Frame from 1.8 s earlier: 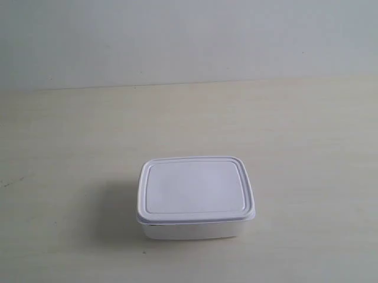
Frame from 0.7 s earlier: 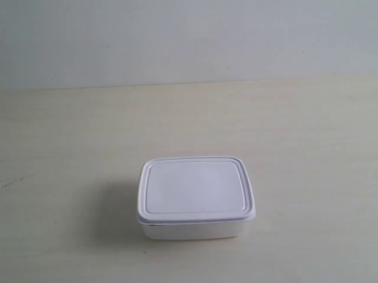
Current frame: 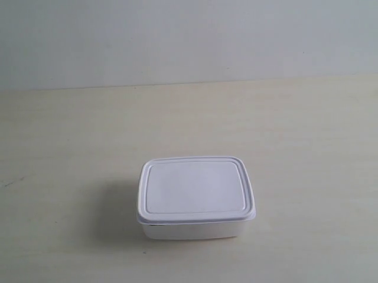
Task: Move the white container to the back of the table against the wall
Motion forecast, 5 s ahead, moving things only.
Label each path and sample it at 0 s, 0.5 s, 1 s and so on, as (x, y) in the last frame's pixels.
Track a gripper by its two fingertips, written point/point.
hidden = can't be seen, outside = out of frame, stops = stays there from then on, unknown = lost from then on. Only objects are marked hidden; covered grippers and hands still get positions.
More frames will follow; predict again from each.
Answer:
robot's left gripper: outside outside outside outside outside (3, 126)/(4, 126) (112, 204)/(113, 204) (148, 259)/(149, 258) (152, 247)/(153, 247) (150, 241)/(151, 241) (156, 232)/(157, 232)
robot's right gripper: outside (357, 100)/(359, 100) (296, 153)/(297, 152) (317, 183)/(318, 182) (302, 270)/(303, 268) (248, 258)/(249, 257) (258, 265)/(260, 265) (256, 240)/(258, 240) (244, 237)/(245, 237) (241, 233)/(242, 233) (238, 224)/(239, 224)

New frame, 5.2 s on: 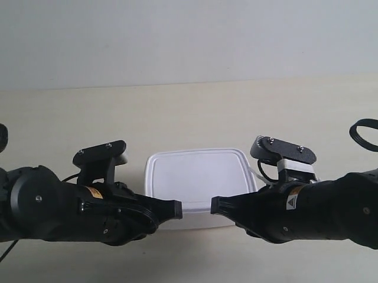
white lidded container: (201, 189) (201, 186) (206, 182) (208, 180) (211, 180) (210, 177) (205, 173) (200, 170) (202, 162) (203, 155) (201, 150)
robot's left gripper: (159, 224)/(160, 224) (158, 223)/(159, 223) (159, 212)/(160, 212) (174, 235)/(175, 235) (202, 215)/(203, 215) (199, 218)/(200, 218) (190, 205)/(191, 205) (182, 201)/(183, 201) (178, 202)/(179, 202) (175, 189)/(176, 189) (182, 180)/(183, 180)
robot's right gripper: (237, 221)/(238, 221) (236, 218)/(237, 218) (253, 203)/(255, 203) (257, 197)/(258, 198) (277, 186)/(278, 187) (277, 189)/(278, 189) (273, 190)/(274, 190) (245, 197)/(246, 197) (217, 185)/(218, 185) (210, 177)/(211, 178) (209, 175)/(210, 175)

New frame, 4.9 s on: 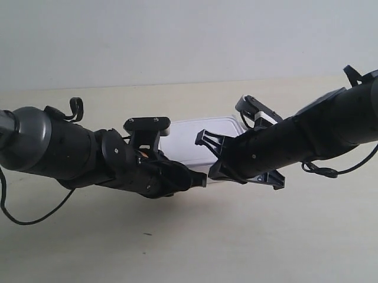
white lidded container: (201, 152) (199, 144) (201, 140) (202, 134) (202, 125) (200, 114) (198, 106) (197, 102) (196, 98) stops
robot's left gripper: (183, 185)/(183, 185) (181, 167)/(182, 167) (184, 167)/(184, 167) (185, 158)/(186, 158) (184, 151)/(185, 151) (194, 140)/(195, 140) (183, 133)/(184, 133) (186, 121)/(186, 121) (180, 118)/(181, 118) (178, 114)/(179, 114) (179, 117)/(180, 117)
robot's right gripper: (209, 174)/(210, 175) (214, 174)/(215, 175) (217, 164)/(218, 165) (223, 155)/(224, 155) (217, 145)/(218, 146) (213, 134)/(214, 134) (210, 122)/(210, 122) (226, 115)/(227, 116) (223, 114)/(223, 115) (219, 110)/(220, 110) (217, 112)/(218, 112)

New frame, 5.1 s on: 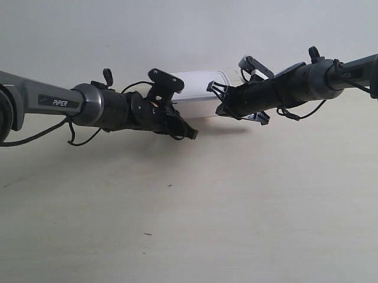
white lidded container: (196, 95) (196, 95) (193, 93) (194, 92) (195, 91) (195, 91) (195, 90) (196, 88) (194, 87) stops
robot's left gripper: (181, 122)/(181, 122) (174, 116)/(174, 117) (164, 105)/(164, 106) (158, 111)/(158, 111) (158, 111)/(158, 112) (173, 99)/(173, 100) (176, 96)/(176, 97) (177, 97)/(177, 98) (169, 92)/(170, 92) stops
robot's right gripper: (217, 112)/(218, 112) (217, 112)/(218, 112) (215, 106)/(216, 107) (213, 106)/(214, 106) (212, 108)/(213, 109) (212, 109)/(212, 109) (212, 109)/(212, 109) (211, 108)/(212, 108) (211, 103)/(212, 103) (208, 92)/(209, 93) (208, 93)/(209, 93)

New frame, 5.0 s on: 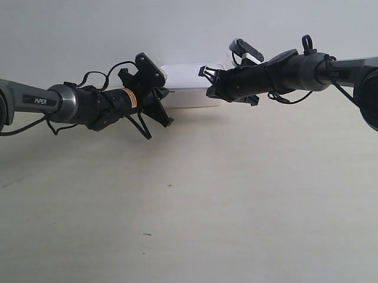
robot's left gripper: (169, 93)/(170, 93) (155, 80)/(156, 81) (136, 76)/(136, 76) (87, 55)/(88, 55) outside outside (3, 182)/(3, 182) (10, 206)/(11, 206) (11, 207)/(12, 207) (11, 207)/(12, 207) outside
robot's right gripper: (208, 93)/(209, 93) (207, 98)/(207, 98) (198, 101)/(198, 102) (220, 65)/(221, 66) (269, 33)/(270, 34) (337, 19)/(338, 20) outside (357, 217)/(358, 217) (334, 268)/(335, 268) (334, 268)/(335, 268) (336, 266)/(337, 266)

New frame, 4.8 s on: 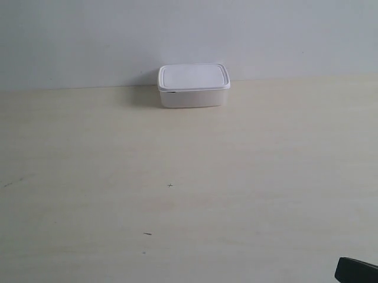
robot's right gripper: (334, 269)/(335, 268) (358, 238)/(359, 238) outside outside outside outside outside outside outside outside outside

